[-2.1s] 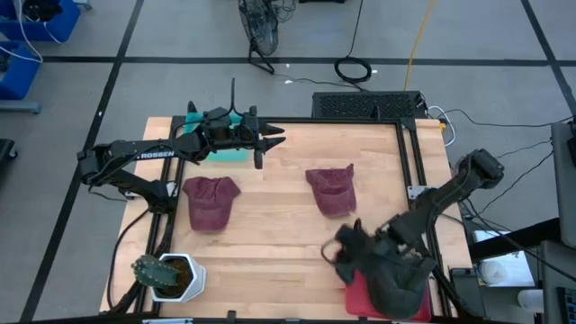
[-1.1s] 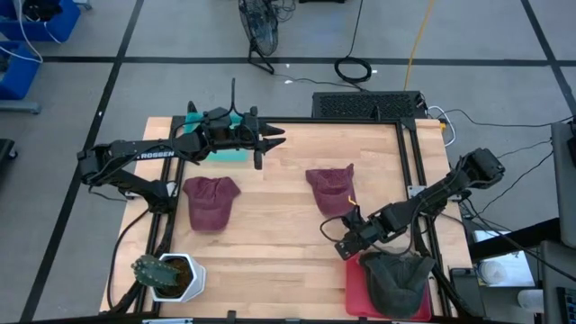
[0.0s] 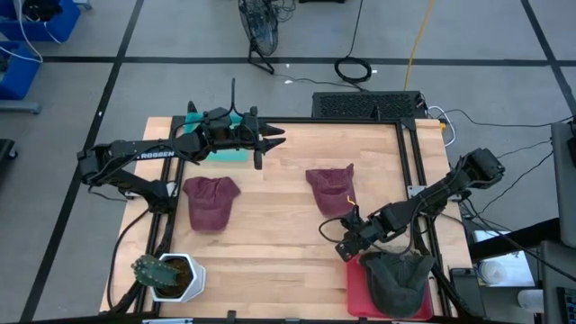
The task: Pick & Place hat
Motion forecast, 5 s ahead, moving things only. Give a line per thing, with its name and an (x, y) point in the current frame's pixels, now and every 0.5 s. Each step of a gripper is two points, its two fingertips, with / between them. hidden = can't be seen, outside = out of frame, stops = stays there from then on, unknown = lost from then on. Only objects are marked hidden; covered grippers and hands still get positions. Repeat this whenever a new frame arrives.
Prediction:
robot's left gripper: (285, 132)/(286, 139) (285, 133)/(286, 140) (285, 133)/(286, 140) (283, 132)/(284, 139) (285, 139)/(286, 147) (297, 163)/(296, 170) (305, 165)/(305, 172) (305, 162)/(304, 170) (304, 164)/(303, 171) (302, 169)/(301, 176) (313, 162)/(312, 170)
robot's right gripper: (346, 254)/(351, 250) (347, 256)/(352, 252) (346, 250)/(350, 246) (330, 226)/(332, 219) (323, 184)/(325, 177) (334, 156)/(338, 148) (339, 146)/(343, 138) (342, 163)/(344, 156) (334, 164)/(336, 157) (335, 172)/(335, 164) (333, 164)/(334, 156)

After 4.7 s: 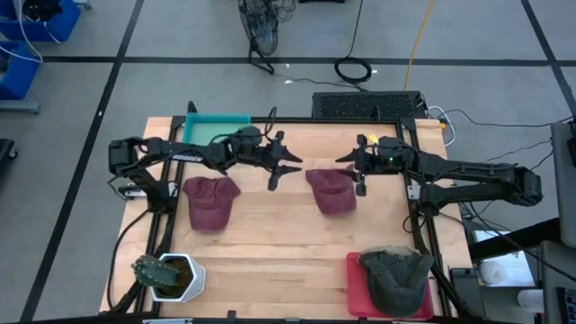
robot's left gripper: (303, 163)/(302, 170) (325, 168)/(324, 175) (338, 181)/(338, 188) (340, 186)/(340, 192) (337, 181)/(338, 196) (337, 183)/(338, 194) (334, 184)/(335, 192) (324, 173)/(324, 182) (313, 171)/(314, 180) (309, 172)/(309, 181) (295, 168)/(297, 177)
robot's right gripper: (334, 169)/(334, 161) (333, 165)/(334, 156) (354, 149)/(357, 141) (355, 151)/(357, 144) (352, 156)/(354, 148) (352, 155)/(354, 148) (352, 157)/(354, 150) (351, 173)/(352, 166) (336, 187)/(336, 178) (334, 191)/(334, 183) (335, 188)/(335, 187)

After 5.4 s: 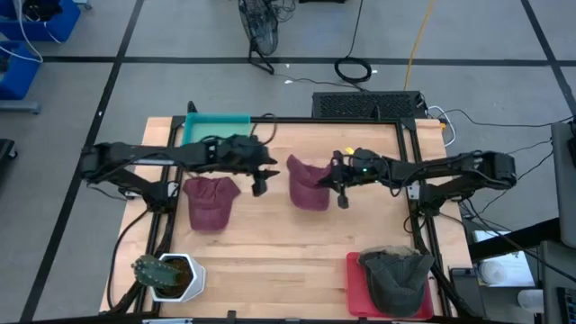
maroon cap: (310, 184) (279, 177) (280, 157) (280, 157) (280, 161) (279, 163) (282, 168) (282, 168) (267, 154) (240, 135) (226, 132)
robot's left gripper: (278, 163)/(280, 172) (271, 180)/(270, 190) (272, 188)/(273, 198) (272, 175)/(273, 182) (274, 169)/(276, 177) (278, 171)/(279, 179) (278, 172)/(279, 176) (277, 171)/(277, 172) (264, 160)/(264, 161) (241, 139)/(241, 139) (224, 135)/(225, 135)
robot's right gripper: (316, 182)/(316, 182) (284, 177)/(284, 177) (285, 152)/(285, 152) (285, 157)/(285, 157) (285, 158)/(285, 157) (283, 160)/(283, 160) (283, 160)/(283, 160) (283, 161)/(283, 160) (284, 163)/(284, 154) (293, 165)/(294, 156) (298, 166)/(298, 158)

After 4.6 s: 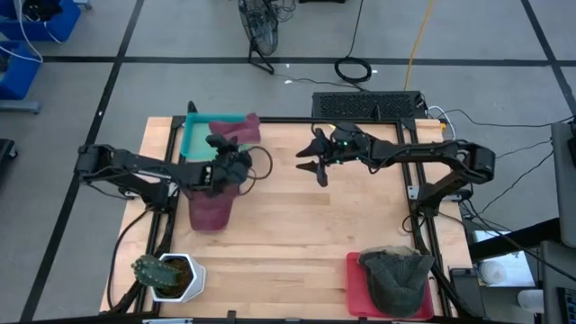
maroon cap: (235, 131) (223, 133) stops
robot's left gripper: (238, 137)/(238, 137) (220, 134)/(221, 135) (213, 138)/(214, 140) (221, 137)/(223, 139) (220, 136)/(221, 138) (219, 135)/(228, 145) (237, 140)/(246, 152) (233, 140)/(240, 147) (233, 141)/(237, 143) (224, 138)/(228, 140) (226, 134)/(230, 136)

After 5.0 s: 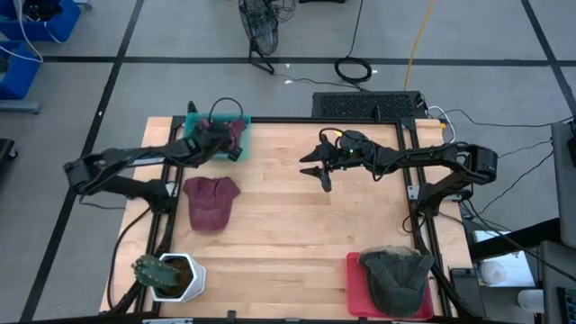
maroon cap: (211, 202) (211, 202) (211, 202) (211, 202) (211, 202) (210, 200) (208, 196) (219, 194) (247, 199) (251, 166) (241, 142)
robot's left gripper: (226, 134)/(230, 136) (238, 148)/(240, 152) (246, 195)/(247, 200) (231, 219)/(231, 225) (218, 238)/(218, 246) (214, 221)/(209, 237) (207, 210)/(203, 221) (208, 210)/(208, 211) (230, 203)/(230, 204) (233, 175)/(233, 175) (224, 152)/(224, 152)
robot's right gripper: (299, 169)/(299, 161) (299, 170)/(299, 162) (302, 172)/(302, 163) (309, 171)/(308, 162) (311, 194)/(310, 186) (313, 207)/(311, 198) (314, 209)/(312, 201) (314, 209)/(312, 201) (314, 209)/(312, 201) (316, 210)/(314, 202) (320, 213)/(318, 205)

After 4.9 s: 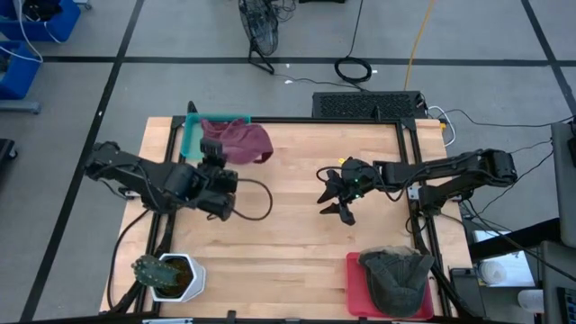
maroon cap: (245, 144) (228, 133) (221, 130) (216, 129) (216, 128) (218, 130) stops
robot's left gripper: (226, 154)/(226, 154) (210, 137)/(210, 137) (197, 131)/(197, 132) (197, 132)/(197, 133) (205, 132)/(205, 133) (208, 144)/(208, 145) (211, 143)/(210, 144) (215, 142)/(215, 144) (215, 144)/(216, 148) (217, 140)/(220, 150) (214, 132)/(219, 139)

